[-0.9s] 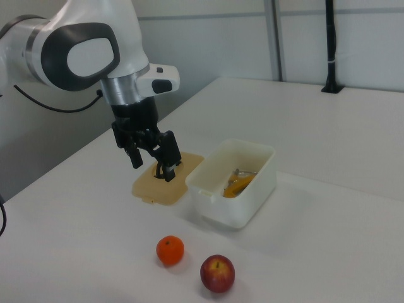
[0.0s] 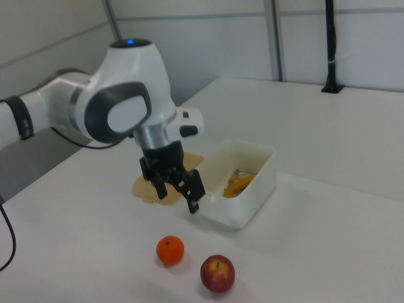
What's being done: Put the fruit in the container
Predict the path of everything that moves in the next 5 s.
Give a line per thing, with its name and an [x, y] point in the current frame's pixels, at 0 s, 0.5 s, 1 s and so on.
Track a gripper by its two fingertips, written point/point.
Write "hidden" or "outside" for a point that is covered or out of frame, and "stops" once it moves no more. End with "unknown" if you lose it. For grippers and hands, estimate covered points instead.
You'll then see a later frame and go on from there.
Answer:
red apple: [218, 273] [218, 273] [218, 273] [222, 240] [226, 207] [231, 199] [234, 198] stops
orange: [170, 250] [170, 250] [170, 250] [170, 250] [170, 250] [170, 250] [170, 250] [170, 250] [170, 250] [171, 250] [180, 230]
gripper: [194, 210]/[165, 198] [211, 252]/[183, 236] [227, 280]/[200, 265] [226, 285]/[202, 272] [236, 228]/[213, 219] [231, 166]/[208, 162] [226, 169]/[199, 162] [183, 212]/[156, 205] [177, 254]/[150, 247] [183, 252]/[157, 245] [187, 235]/[166, 229]

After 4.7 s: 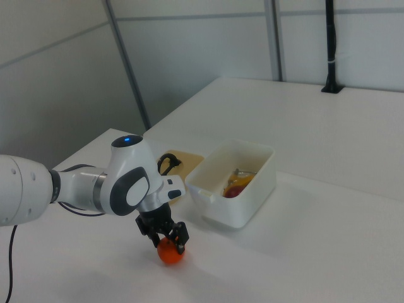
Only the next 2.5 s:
orange: [171, 249] [186, 216] [202, 182] [224, 168] [241, 169] [241, 169]
gripper: [182, 252]/[160, 246] [199, 200]/[178, 195] [215, 161]/[193, 157] [222, 166]/[196, 160] [198, 182]/[172, 176] [167, 196]/[141, 187]

